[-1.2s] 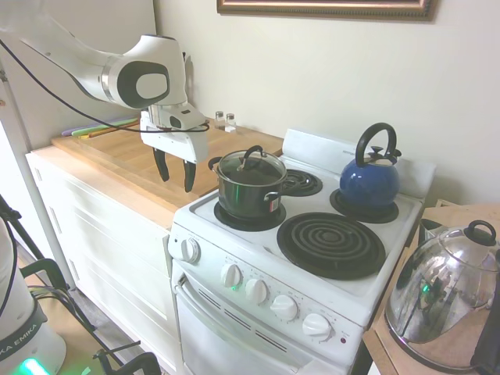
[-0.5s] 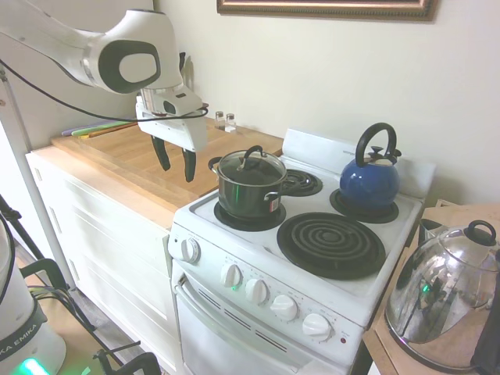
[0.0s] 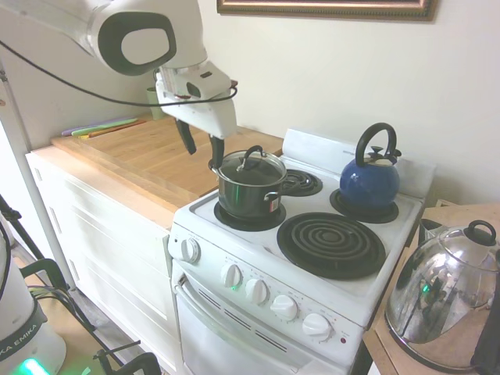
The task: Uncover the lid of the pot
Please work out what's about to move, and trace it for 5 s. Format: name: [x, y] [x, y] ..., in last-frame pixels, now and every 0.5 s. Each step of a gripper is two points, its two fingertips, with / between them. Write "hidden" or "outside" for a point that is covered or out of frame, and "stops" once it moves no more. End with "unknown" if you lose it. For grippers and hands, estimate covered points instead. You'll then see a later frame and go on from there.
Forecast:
glass pot lid with black handle: [252, 166] [252, 166] [252, 166] [252, 166] [252, 166] [252, 164] [232, 136] [201, 99] [164, 99] [166, 139] [170, 159]
gripper: [215, 165]/[192, 152] [254, 148]/[231, 136] [262, 159]/[239, 147] [257, 157]/[243, 149] [254, 156]/[249, 153] [253, 155]/[253, 155] [243, 128]/[243, 128] [194, 74]/[194, 74] [160, 79]/[160, 79] [164, 126]/[164, 126] [168, 146]/[168, 146]

